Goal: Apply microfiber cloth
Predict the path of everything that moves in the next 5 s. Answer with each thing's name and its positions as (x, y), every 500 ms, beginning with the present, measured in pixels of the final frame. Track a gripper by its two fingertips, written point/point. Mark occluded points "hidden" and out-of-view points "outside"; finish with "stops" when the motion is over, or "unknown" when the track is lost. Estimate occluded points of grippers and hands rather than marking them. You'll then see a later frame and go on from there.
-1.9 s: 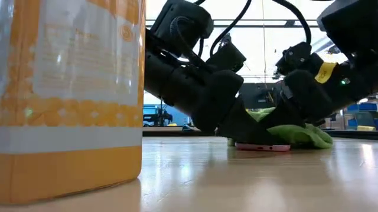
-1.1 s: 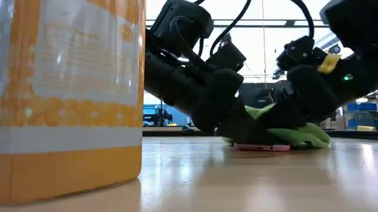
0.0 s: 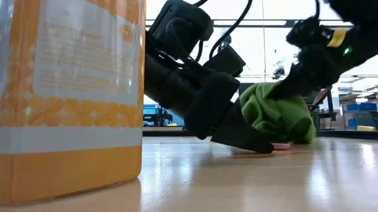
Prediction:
green microfiber cloth: (277, 114) (275, 121) (274, 127) (282, 128) (292, 126) (277, 125) (262, 125) (272, 120) (291, 127) (283, 125) (264, 117)
pink smartphone: (263, 144) (264, 144) (265, 144) (266, 144) (265, 144) (264, 144) (261, 144) (257, 145) stops
left gripper: (272, 151)/(273, 147) (275, 147)/(275, 143) (279, 142)/(277, 140) (279, 141)/(277, 139) (279, 140)/(277, 138) (278, 141)/(276, 138) (274, 140)/(272, 138) (266, 137)/(264, 134) (231, 133)/(232, 131) (232, 133)/(234, 130) (243, 109)/(245, 105)
right gripper: (265, 98)/(267, 95) (264, 114)/(266, 111) (263, 130)/(265, 126) (270, 132)/(272, 128) (283, 123)/(284, 119) (267, 121)/(269, 117) (256, 124)/(259, 120) (270, 110)/(272, 107) (296, 127)/(297, 124) (288, 124)/(290, 121) (269, 101)/(271, 98)

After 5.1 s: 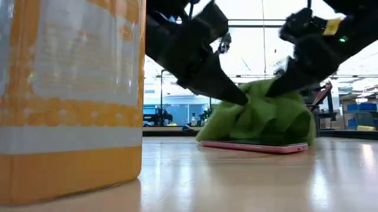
green microfiber cloth: (260, 115) (317, 106) (308, 116) (299, 126) (331, 130) (327, 129) (299, 131) (318, 128) (328, 122) (294, 129) (324, 136)
left gripper: (245, 104)/(247, 100) (241, 140)/(245, 137) (240, 140)/(244, 137) (239, 140)/(243, 137) (239, 140)/(242, 137) (239, 140)/(242, 137) (238, 140)/(241, 137) (238, 140)/(241, 137) (235, 133)/(238, 130) (229, 130)/(232, 127) (226, 141)/(229, 138)
right gripper: (265, 97)/(267, 93) (312, 79)/(311, 76) (299, 96)/(297, 93) (286, 113)/(283, 109) (318, 120)/(315, 117) (309, 120)/(307, 117) (282, 122)/(279, 118) (303, 114)/(300, 111) (299, 100)/(297, 96) (262, 108)/(260, 105) (297, 123)/(294, 119)

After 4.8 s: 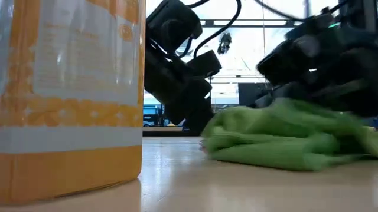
green microfiber cloth: (291, 136) (375, 137) (351, 118) (325, 104) (318, 100) (313, 99) (317, 105) (309, 128) (308, 131) stops
pink smartphone: (253, 148) (252, 148) (239, 147) stops
left gripper: (226, 141)/(229, 138) (226, 141)/(229, 138) (222, 113)/(224, 110) (196, 55)/(198, 51) (168, 47)/(169, 43) outside outside outside outside outside outside
right gripper: (258, 121)/(255, 117) (356, 125)/(353, 122) (346, 98)/(344, 94) (322, 69)/(321, 65) (311, 60)/(311, 56) (307, 62)/(307, 58) (315, 71)/(316, 67) (338, 90)/(312, 75) (330, 76)/(306, 56) stops

